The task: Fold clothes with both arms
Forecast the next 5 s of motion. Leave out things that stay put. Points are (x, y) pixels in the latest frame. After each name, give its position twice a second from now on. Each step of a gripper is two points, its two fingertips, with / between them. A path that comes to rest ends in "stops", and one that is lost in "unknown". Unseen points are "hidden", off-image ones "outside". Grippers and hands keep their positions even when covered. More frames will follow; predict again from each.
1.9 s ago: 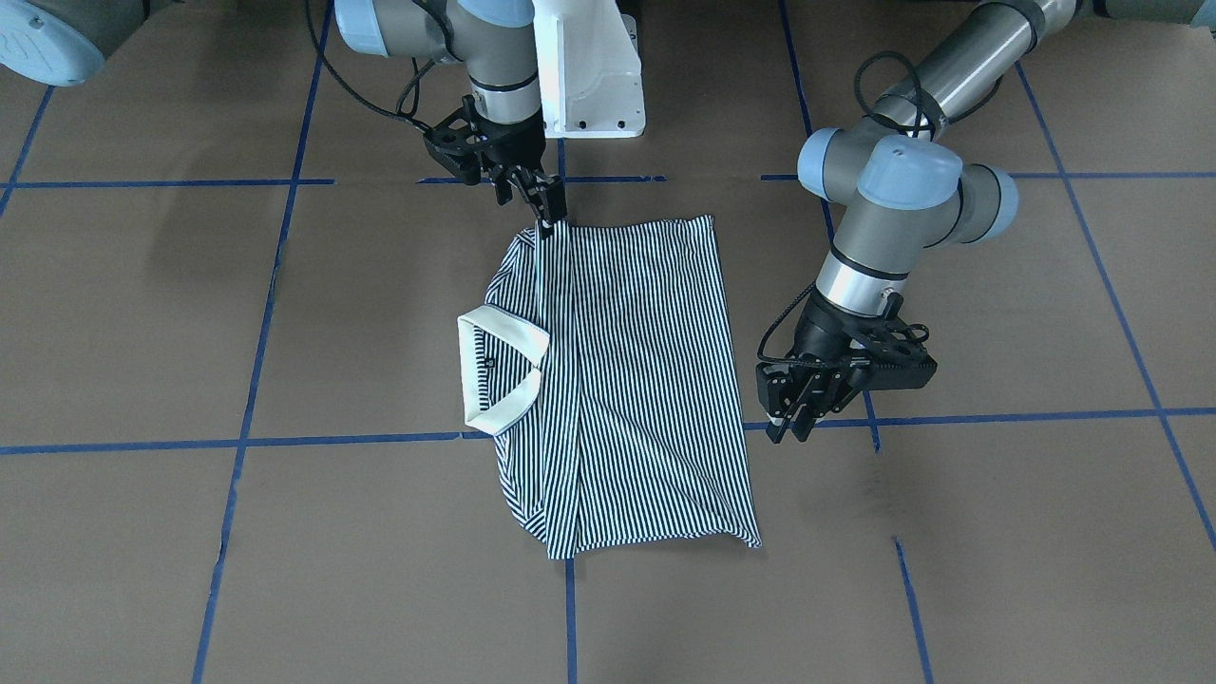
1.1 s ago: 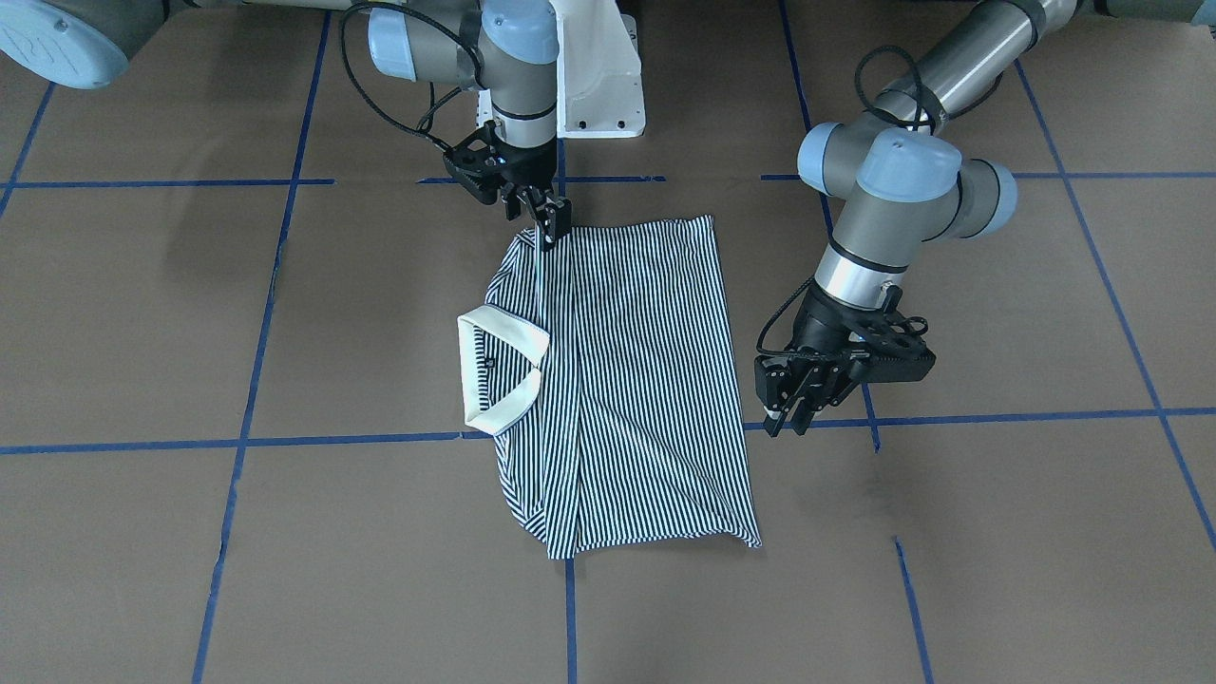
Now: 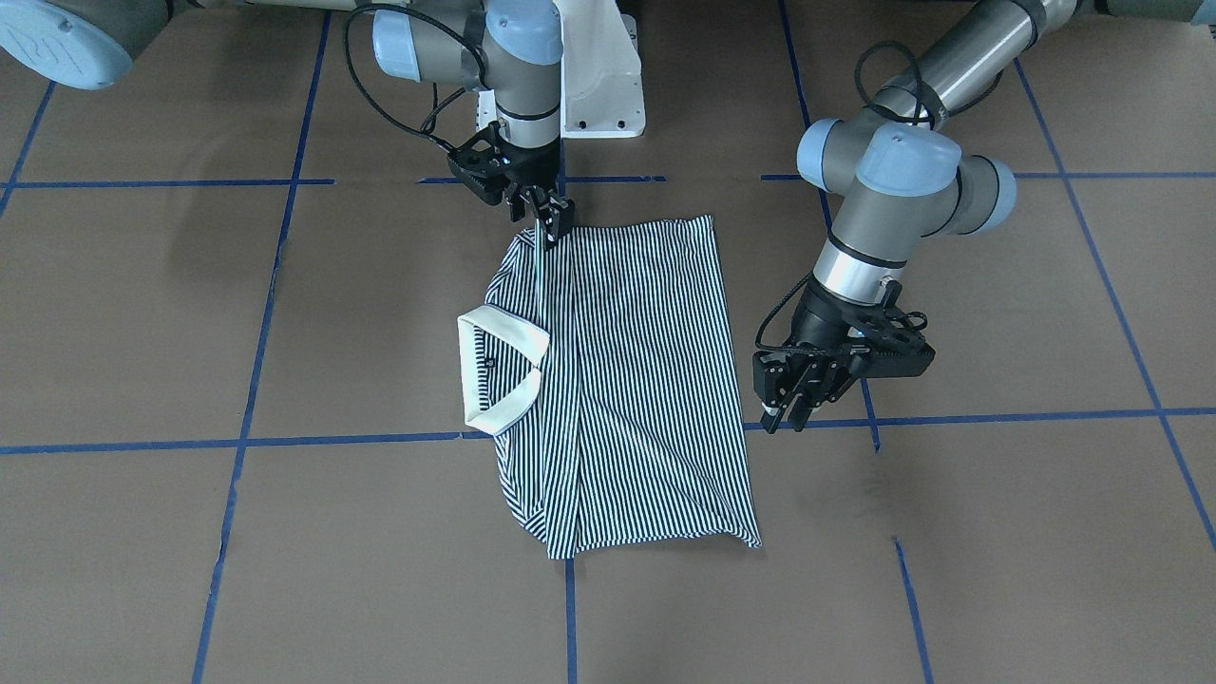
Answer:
striped shirt with white collar: (614, 386) (614, 386) (614, 385) (613, 382) (610, 375) (607, 369) (606, 365) (606, 363) (606, 363) (606, 363) (596, 343)
robot's left gripper: (792, 431)/(766, 432) (798, 421)/(773, 422) (800, 420)/(775, 421) (774, 394)/(750, 395) (726, 259)/(705, 260) (706, 204)/(686, 207) (691, 198)/(672, 201) (690, 202)/(672, 205) (699, 203)/(681, 207) (684, 203)/(683, 203) (677, 188)/(676, 188)
robot's right gripper: (550, 246)/(520, 220) (548, 246)/(521, 223) (539, 236)/(535, 233) (537, 220)/(536, 219) (523, 211)/(522, 210) (522, 207)/(521, 206) (520, 203)/(519, 202) (520, 202)/(519, 201) (521, 202)/(520, 201) (521, 201)/(520, 201) (515, 193)/(515, 192)

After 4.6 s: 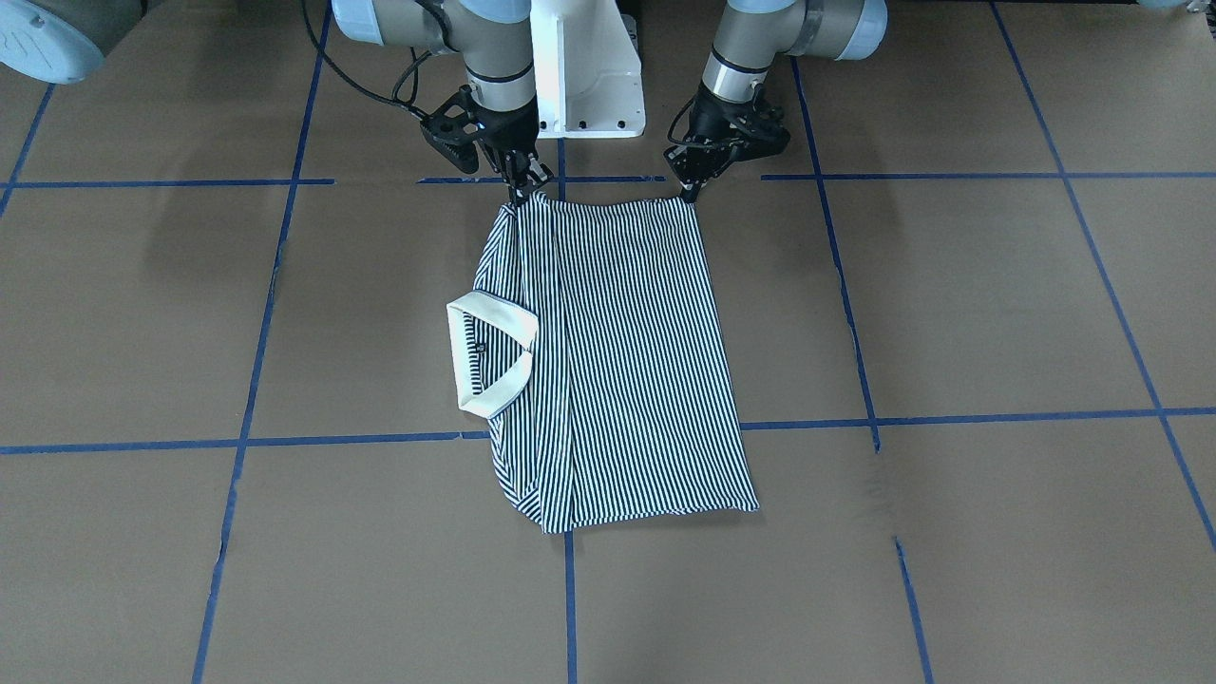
striped shirt with white collar: (606, 363) (593, 339) (581, 316) (584, 334) (586, 352) (586, 365) stops
robot's left gripper: (682, 202)/(681, 202) (677, 182)/(677, 183) (671, 131)/(671, 131) (666, 177)/(666, 177) (691, 254)/(691, 254) (708, 347)/(707, 347) (766, 457)/(747, 460) (771, 424)/(742, 424) (975, 401)/(938, 390) outside/(1204, 331) outside
robot's right gripper: (521, 201)/(520, 201) (511, 185)/(510, 184) (491, 141)/(490, 140) (478, 191)/(477, 190) (498, 290)/(497, 289) (511, 370)/(510, 368) (537, 480)/(501, 462) (500, 499)/(431, 467) (231, 483)/(156, 467) outside outside

